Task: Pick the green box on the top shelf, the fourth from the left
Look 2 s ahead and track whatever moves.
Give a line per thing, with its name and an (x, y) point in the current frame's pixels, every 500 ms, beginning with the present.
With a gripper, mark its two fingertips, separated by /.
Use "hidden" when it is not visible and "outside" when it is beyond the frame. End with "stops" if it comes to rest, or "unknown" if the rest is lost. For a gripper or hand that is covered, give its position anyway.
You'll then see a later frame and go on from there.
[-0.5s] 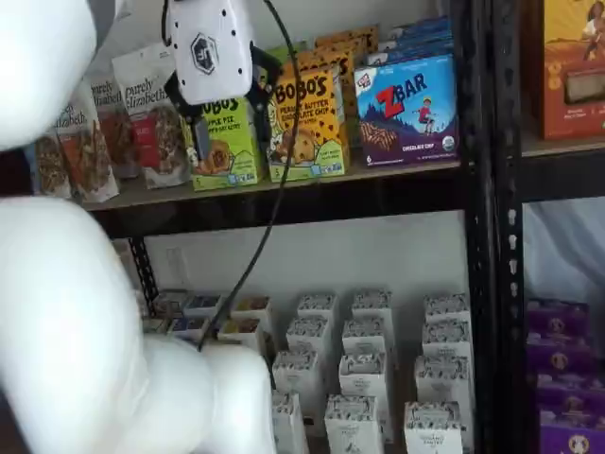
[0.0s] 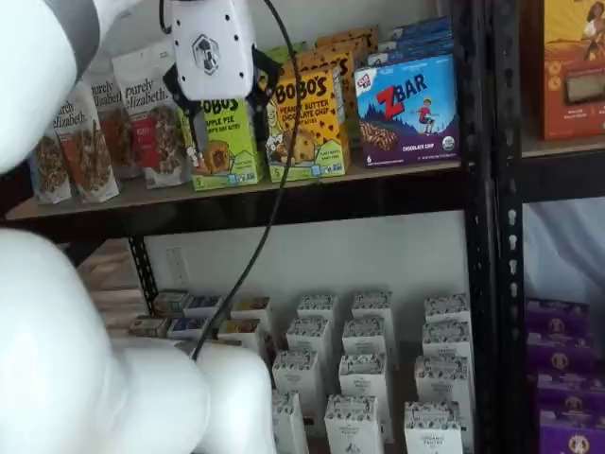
white gripper with black fingers: (199, 148)/(262, 140) (199, 145)/(259, 137) (198, 131)/(253, 124) (192, 118)/(245, 110) (190, 109)/(239, 100)

